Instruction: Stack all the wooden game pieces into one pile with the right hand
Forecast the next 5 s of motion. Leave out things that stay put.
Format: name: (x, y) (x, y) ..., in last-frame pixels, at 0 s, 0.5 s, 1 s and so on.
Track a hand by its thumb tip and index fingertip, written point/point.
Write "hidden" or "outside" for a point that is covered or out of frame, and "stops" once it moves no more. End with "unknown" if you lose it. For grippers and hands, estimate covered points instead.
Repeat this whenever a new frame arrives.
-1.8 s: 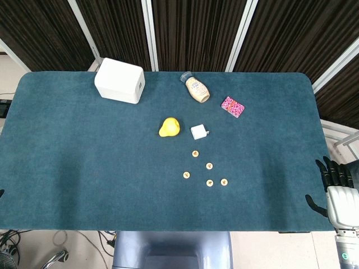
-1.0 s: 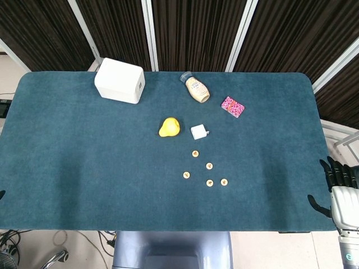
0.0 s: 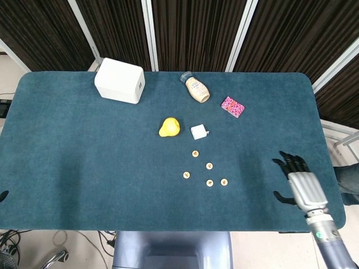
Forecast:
round wooden game piece: (186, 175) (186, 175) (186, 175) (186, 175) (186, 175) (186, 175) (186, 175) (187, 175) (186, 175) (195, 174) (209, 180)
right robot hand: (275, 192)/(273, 160) (225, 186)/(220, 160) (191, 184)/(185, 163) (187, 182)/(183, 165) (186, 179)/(183, 167) (186, 178)/(183, 169) (186, 178)/(183, 170) (187, 179)/(185, 171) (187, 179)/(185, 171) (196, 178)/(194, 170) (210, 184)/(207, 176)

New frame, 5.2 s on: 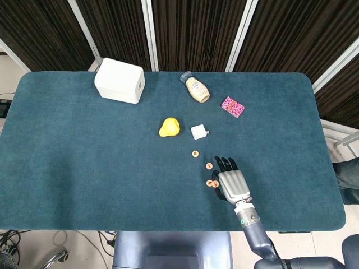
right robot hand: (216, 188)/(214, 180) (214, 189)/(212, 180) (213, 188)/(211, 179) (212, 187)/(210, 178) (210, 187)/(208, 179) (211, 186)/(208, 177) (215, 186)/(212, 172) (219, 188)/(215, 172) (218, 190)/(214, 176) (218, 191)/(214, 178) (217, 191)/(213, 179)

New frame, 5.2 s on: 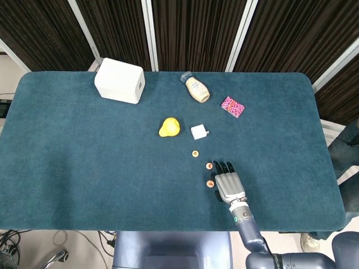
round wooden game piece: (195, 154) (195, 154) (195, 154) (195, 154) (195, 154) (195, 154) (195, 154) (195, 154) (194, 154) (196, 158) (205, 172)
right robot hand: (216, 191)/(212, 179) (219, 183)/(214, 161) (205, 168)/(199, 143) (199, 161)/(194, 141) (197, 159)/(193, 142) (197, 158)/(195, 145) (197, 158)/(195, 147) (196, 158)/(195, 149) (195, 158)/(194, 150) (197, 162)/(195, 153) (206, 177)/(204, 168)

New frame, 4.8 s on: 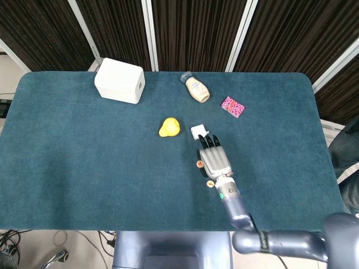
round wooden game piece: (200, 164) (213, 186) stops
right robot hand: (201, 168)/(199, 159) (214, 190)/(211, 181) (213, 189)/(210, 181) (212, 188)/(209, 180) (212, 188)/(209, 179) (212, 187)/(209, 179) (212, 188)/(209, 179) (212, 188)/(209, 179) (213, 187)/(208, 172) (215, 177)/(209, 159) (212, 172)/(206, 152)

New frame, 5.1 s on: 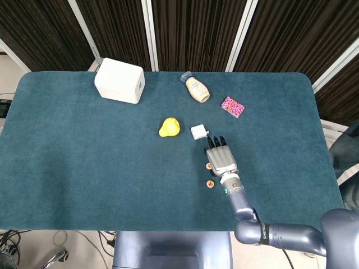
round wooden game piece: (209, 166) (209, 166) (209, 166) (209, 166) (209, 166) (209, 166) (206, 165) (218, 178) (218, 188) (210, 186) (209, 184)
right robot hand: (211, 171)/(205, 151) (209, 173)/(204, 156) (213, 171)/(209, 157) (211, 170)/(208, 159) (211, 170)/(209, 161) (210, 170)/(208, 162) (208, 169)/(206, 161) (219, 182)/(218, 173) (219, 192)/(218, 183) (212, 190)/(210, 181) (210, 188)/(209, 179)

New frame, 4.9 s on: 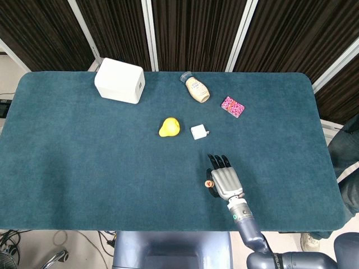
right robot hand: (210, 188)/(209, 179) (211, 188)/(210, 179) (212, 189)/(211, 180) (213, 189)/(211, 180) (213, 188)/(211, 179) (213, 188)/(211, 178) (222, 187)/(220, 175) (225, 187)/(223, 177) (225, 186)/(224, 177) (224, 186)/(222, 177) (224, 182)/(223, 173)

